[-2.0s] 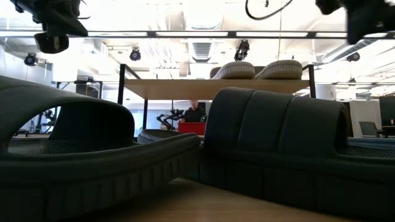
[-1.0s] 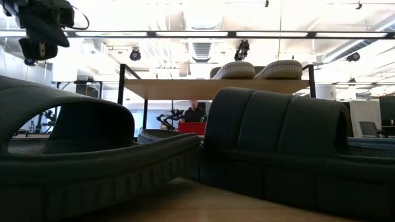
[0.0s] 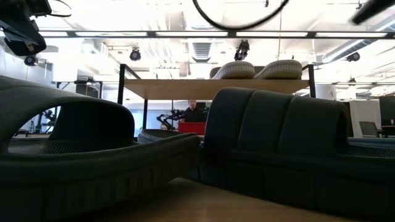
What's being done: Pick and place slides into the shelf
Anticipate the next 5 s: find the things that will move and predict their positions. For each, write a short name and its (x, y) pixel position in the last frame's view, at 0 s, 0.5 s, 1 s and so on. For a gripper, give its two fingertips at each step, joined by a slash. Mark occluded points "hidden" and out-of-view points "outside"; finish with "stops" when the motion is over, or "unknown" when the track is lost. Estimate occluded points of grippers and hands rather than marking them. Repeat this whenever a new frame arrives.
black slide sandal: (275, 151) (275, 151) (275, 151) (265, 148) (238, 136) (233, 138) (227, 138) (213, 138) (212, 138) (214, 138) (221, 137)
robot's right gripper: outside/(355, 16) (322, 60)/(371, 91) (308, 99)/(351, 127) (276, 114)/(296, 128) (272, 103)/(277, 105) (291, 73)/(300, 77) (302, 138)/(303, 138) (268, 121)/(268, 121) (283, 108)/(283, 108) (177, 108)/(177, 108) (202, 146)/(202, 146)

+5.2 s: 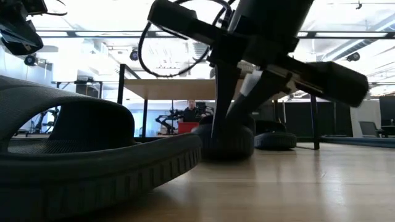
robot's left gripper: (36, 46)/(36, 46) (36, 46)/(36, 46) (36, 46)/(36, 46) (28, 47)/(28, 47) (33, 52)/(33, 52) (31, 52)/(31, 52) (22, 54)/(22, 54) (6, 60)/(6, 59) (56, 59)/(54, 47) outside outside
robot's right gripper: (218, 135)/(218, 135) (227, 141)/(227, 141) (237, 132)/(237, 132) (238, 100)/(238, 100) (236, 132)/(236, 132) (234, 138)/(234, 138) (194, 99)/(194, 99) (297, 105)/(300, 106) outside outside outside

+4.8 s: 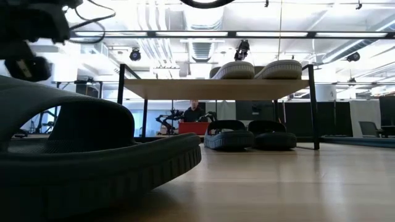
black slide sandal: hidden hidden hidden hidden hidden hidden hidden hidden (56, 69) (84, 77) (120, 116)
robot's left gripper: outside outside outside outside outside outside outside outside (39, 58)/(39, 58) (131, 79)/(131, 79) (140, 113)/(140, 118)

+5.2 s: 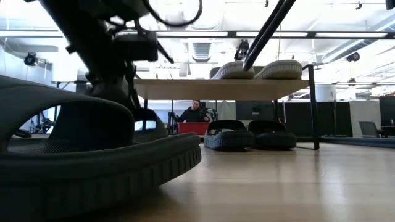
black slide sandal: (83, 151) (83, 151) (83, 151) (83, 151) (83, 151) (85, 151) (86, 151) (87, 151) (88, 151) (89, 151) (108, 126)
black slide sandal: (135, 132) (137, 134) (137, 134) (137, 134) (137, 134) (142, 134) (147, 135) (150, 135) stops
robot's left gripper: (142, 104)/(142, 113) (106, 85)/(102, 78) (88, 65)/(90, 62) (73, 105)/(77, 101) (95, 121)/(101, 118) (76, 128)/(81, 127) (106, 152)/(111, 151) (125, 140)/(128, 139) (57, 58)/(67, 46) outside (155, 58)/(167, 39)

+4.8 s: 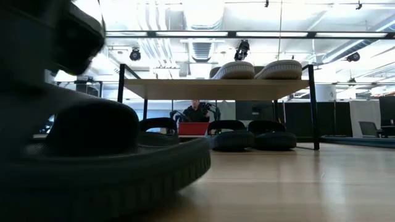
black slide sandal: (90, 150) (135, 89) (151, 139) (177, 139) (177, 141) (177, 141) (177, 141) (177, 141) (177, 141) (168, 141) (164, 141)
robot's left gripper: (3, 119)/(54, 43) (209, 49)/(209, 49) (223, 114)/(227, 109) (206, 122)/(244, 85) (142, 40)/(156, 2) (122, 93)/(122, 93) (113, 113)/(113, 113) (107, 117)/(107, 117) (108, 135)/(108, 135) (132, 132)/(132, 132) (134, 117)/(134, 117)
robot's right gripper: outside outside outside outside outside outside outside (361, 94)/(361, 94) (263, 154)/(263, 155) (224, 143)/(224, 143) (237, 137)/(237, 137)

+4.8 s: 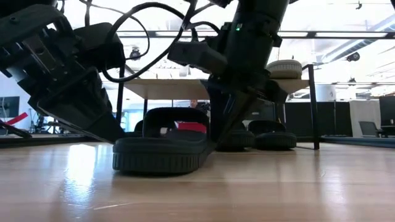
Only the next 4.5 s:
black slide sandal: (164, 142) (164, 141) (164, 141) (168, 140) (181, 138) (191, 137) stops
robot's left gripper: (135, 134)/(135, 134) (120, 96)/(120, 96) (106, 51)/(106, 51) (102, 50)/(102, 50) (100, 54)/(100, 54) (100, 54)/(100, 54) (100, 54)/(100, 54) (82, 52)/(82, 52) (42, 59)/(42, 59) (27, 55)/(27, 55)
robot's right gripper: (217, 139)/(217, 139) (258, 114)/(258, 114) (167, 131)/(167, 131) (164, 135)/(164, 135) (179, 147)/(179, 147) (209, 137)/(209, 137) (204, 129)/(204, 129) (178, 126)/(178, 126) (156, 141)/(156, 141) (147, 140)/(147, 140)

